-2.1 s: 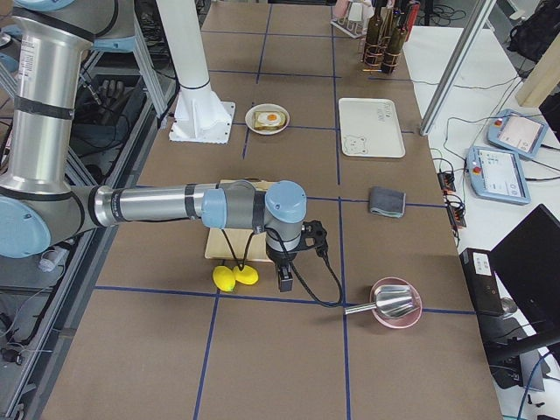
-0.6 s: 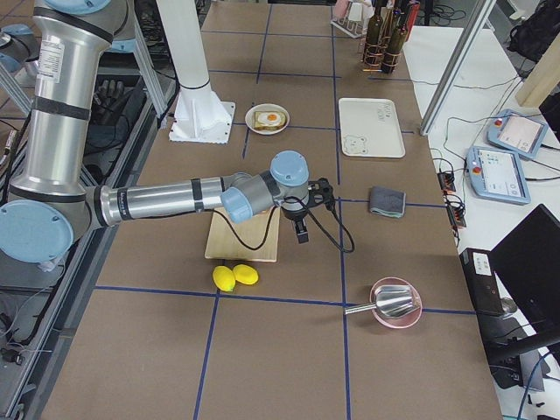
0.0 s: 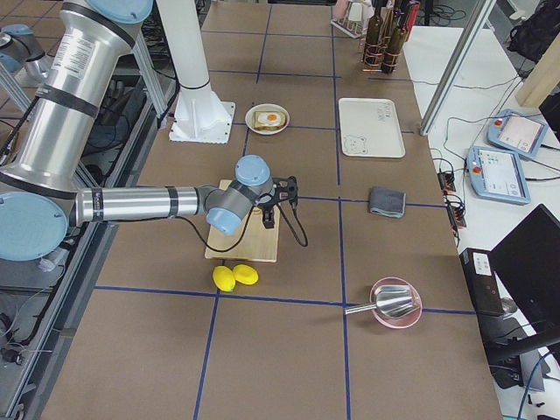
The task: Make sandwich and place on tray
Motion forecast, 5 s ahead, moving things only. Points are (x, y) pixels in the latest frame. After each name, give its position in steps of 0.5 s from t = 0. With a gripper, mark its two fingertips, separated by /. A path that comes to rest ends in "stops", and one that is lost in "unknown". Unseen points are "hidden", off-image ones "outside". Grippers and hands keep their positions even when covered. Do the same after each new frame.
plain bread slice: (248, 208) (248, 208) (248, 208) (248, 208) (248, 208) (249, 199) (256, 174) (269, 140) (277, 114) (273, 110) (270, 109)
robot's right gripper: (271, 198)/(272, 223) (260, 199)/(258, 220) (257, 204)/(256, 215) (254, 204)/(254, 214) (254, 207)/(254, 210) (253, 203)/(253, 204) (255, 181)/(255, 182) (269, 146)/(269, 147) (279, 115)/(279, 116) (275, 112)/(275, 113) (271, 114)/(271, 115)

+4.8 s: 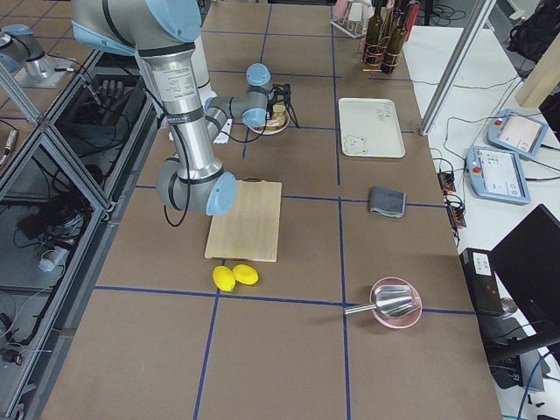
robot's left gripper: outside outside outside outside outside outside (326, 8)/(319, 13) (309, 44)/(306, 48) (286, 74)/(285, 79) (274, 94)/(274, 99) (271, 103)/(271, 107)
robot's right gripper: (271, 113)/(271, 115) (271, 115)/(271, 116) (275, 110)/(275, 123) (297, 125)/(298, 143) (316, 154)/(323, 173) (311, 210)/(323, 232) (284, 255)/(292, 283) (278, 261)/(285, 290) stops

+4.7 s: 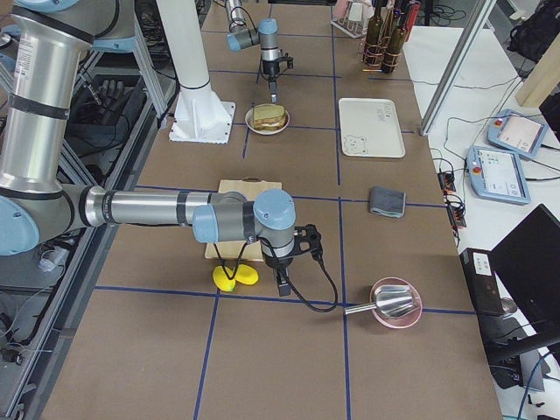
plain bread slice: (269, 112) (269, 112) (269, 112) (272, 110) (283, 106) (307, 103) (332, 99) (345, 103) (357, 108) (370, 112) (371, 115)
white round plate: (267, 119) (267, 119) (267, 119) (270, 117) (281, 113) (306, 109) (331, 105) (344, 109) (357, 113) (370, 118) (371, 120)
bread slice with fried egg: (269, 120) (269, 120) (269, 120) (272, 118) (283, 114) (308, 110) (333, 106) (346, 110) (359, 114) (371, 119) (373, 121)
robot's left gripper: (273, 97)/(273, 102) (270, 105)/(270, 109) (269, 107)/(269, 109) (269, 107)/(269, 107) (277, 100)/(277, 100) (298, 90)/(298, 90) (327, 92)/(327, 92) (351, 96)/(351, 97) (365, 100)/(365, 101) (366, 104)/(367, 104) (368, 104)/(368, 105)

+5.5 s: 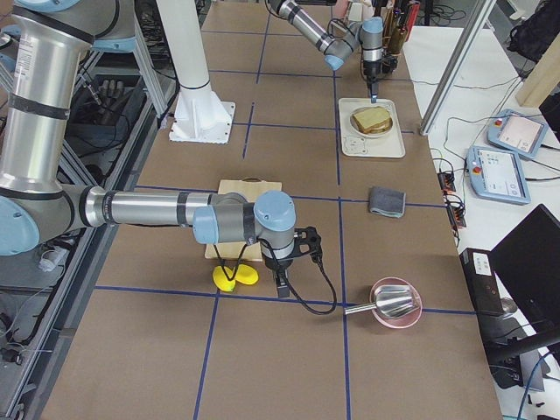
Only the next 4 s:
robot's left gripper: (369, 98)/(372, 104) (364, 85)/(365, 91) (350, 46)/(347, 53) (347, 6)/(339, 14) outside outside outside outside outside

